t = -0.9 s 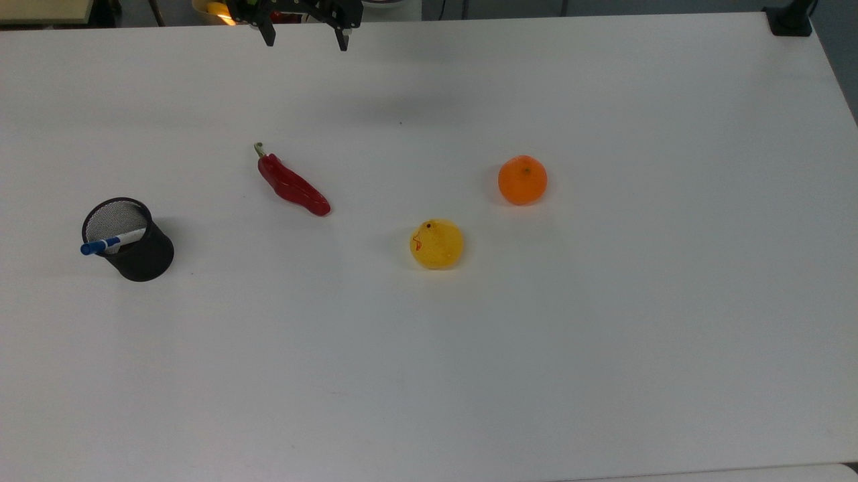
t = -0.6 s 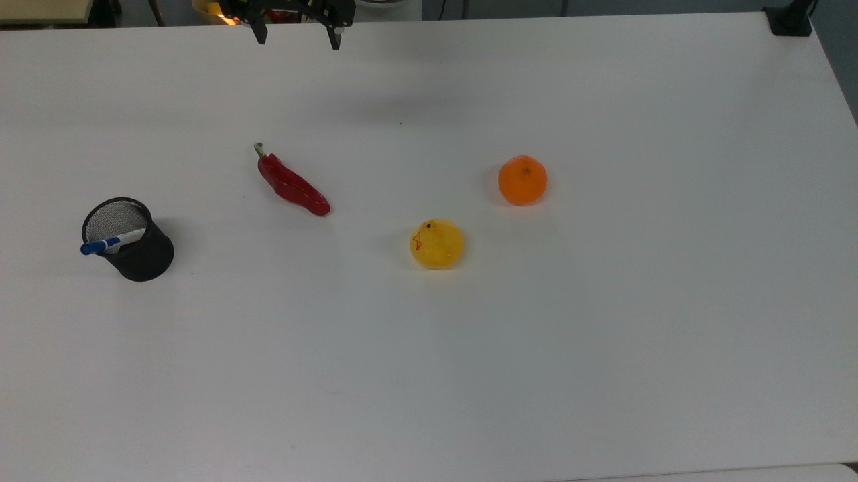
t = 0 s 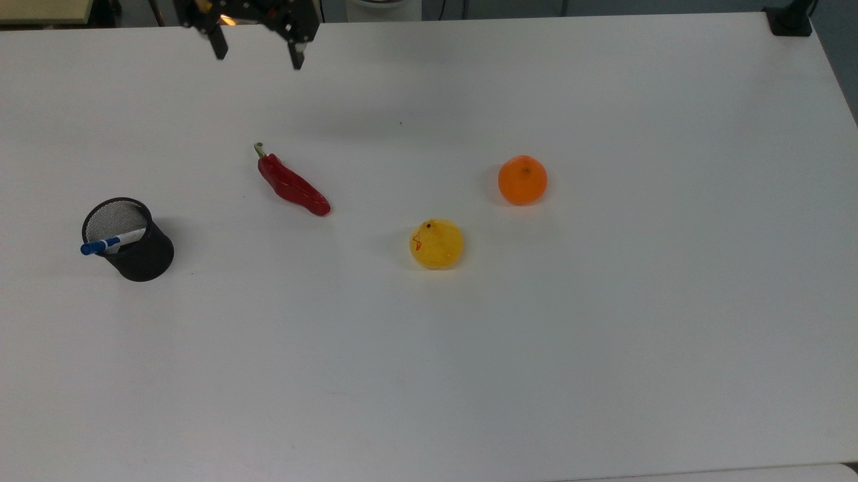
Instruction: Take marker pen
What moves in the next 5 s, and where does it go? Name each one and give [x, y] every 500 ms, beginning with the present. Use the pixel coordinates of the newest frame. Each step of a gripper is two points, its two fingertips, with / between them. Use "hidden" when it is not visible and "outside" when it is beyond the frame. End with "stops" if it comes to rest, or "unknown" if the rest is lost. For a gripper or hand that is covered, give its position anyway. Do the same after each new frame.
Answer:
blue and white marker pen: [118, 240] [118, 240] [118, 240] [118, 240] [118, 240] [114, 240] [98, 241] [51, 200] [199, 166] [311, 184] [349, 221]
gripper: [228, 57]/[297, 64] [129, 121]/[196, 139] [62, 170]/[122, 196] [45, 215]/[92, 239] [68, 235]/[101, 252] [88, 250]/[98, 255] [74, 249]/[84, 254] [6, 190]/[17, 195] [176, 167]/[188, 170] [308, 208]/[319, 209] [351, 258]/[361, 259]

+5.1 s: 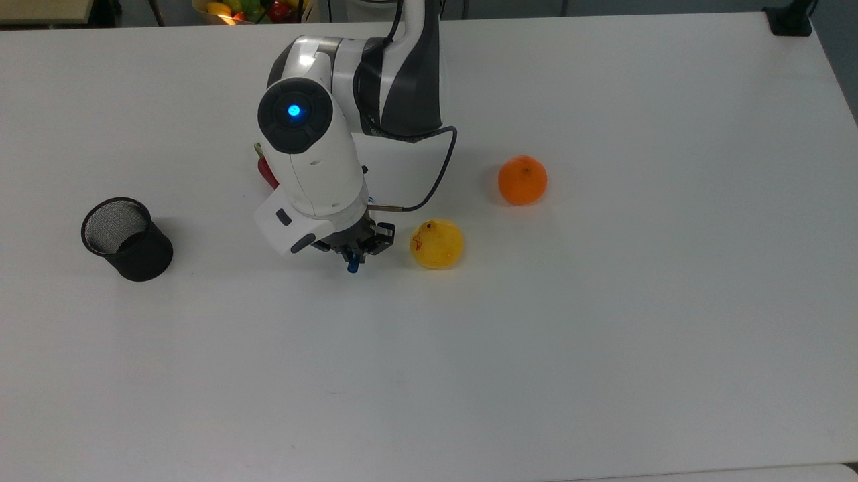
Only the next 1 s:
blue and white marker pen: [359, 232] [370, 245] [369, 246]
gripper: [352, 263]/[362, 264] [352, 283]/[385, 286] [310, 209]/[376, 213]

